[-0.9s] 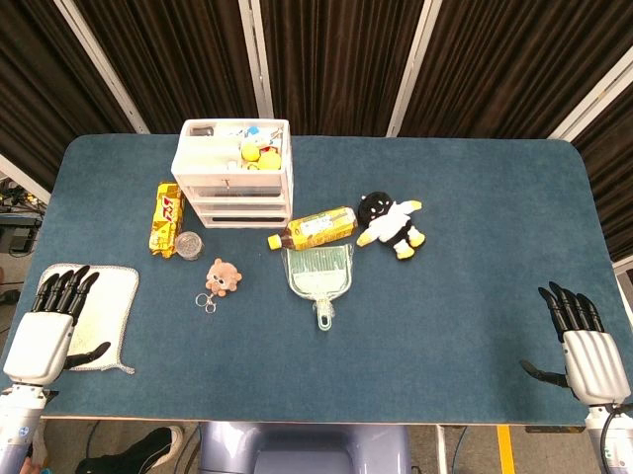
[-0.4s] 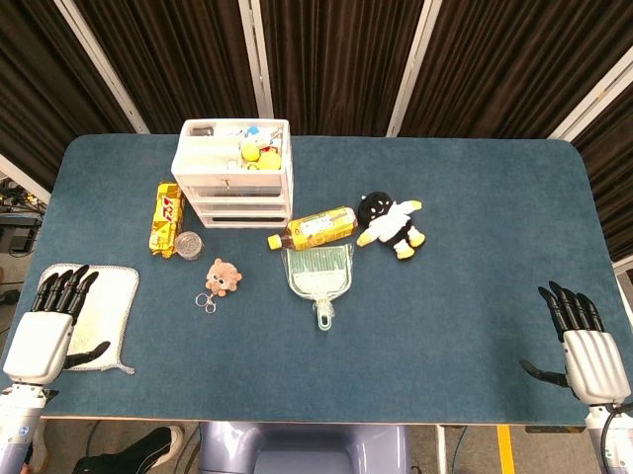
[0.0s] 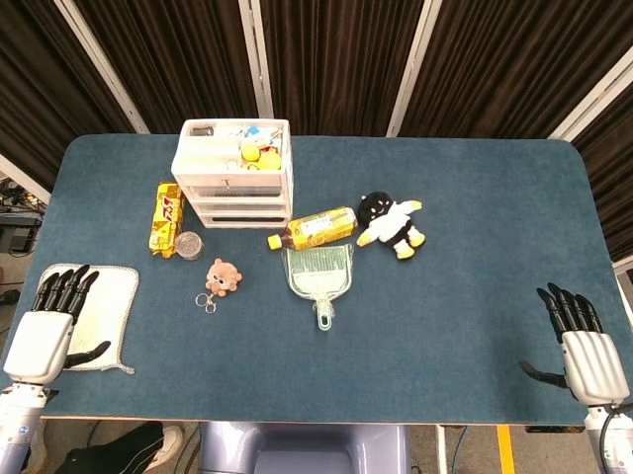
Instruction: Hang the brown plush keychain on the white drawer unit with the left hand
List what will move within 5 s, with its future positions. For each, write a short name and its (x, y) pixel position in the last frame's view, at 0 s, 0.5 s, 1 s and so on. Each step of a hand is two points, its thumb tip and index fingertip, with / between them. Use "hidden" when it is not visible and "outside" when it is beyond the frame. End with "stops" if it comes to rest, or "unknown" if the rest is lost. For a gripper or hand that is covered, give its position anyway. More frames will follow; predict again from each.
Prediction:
brown plush keychain: (221, 281) (221, 281) (221, 281) (221, 281) (221, 281) (221, 281) (221, 281) (221, 281) (222, 280) (224, 278) (233, 245)
left robot hand: (110, 343)/(98, 273) (115, 331)/(104, 260) (147, 313)/(144, 285) (174, 307)/(173, 293) (190, 307)/(190, 297) (200, 307)/(199, 300) (202, 305)/(201, 300) (204, 302)/(203, 298) (208, 297)/(208, 292) (216, 274)/(218, 267) (227, 236)/(231, 230)

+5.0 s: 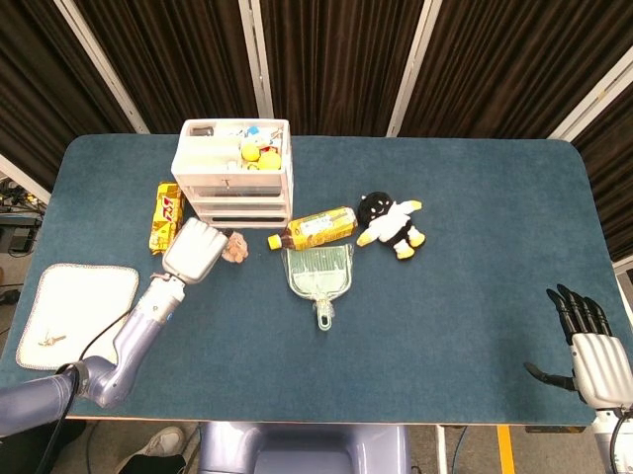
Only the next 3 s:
brown plush keychain: (232, 247) (236, 225) (244, 212) (241, 212) (238, 214) stops
left robot hand: (226, 238)/(230, 232) (232, 211)/(237, 206) (240, 196)/(245, 190) (238, 192)/(244, 185) (233, 190)/(239, 184) (232, 192)/(238, 186) (232, 206)/(243, 184)

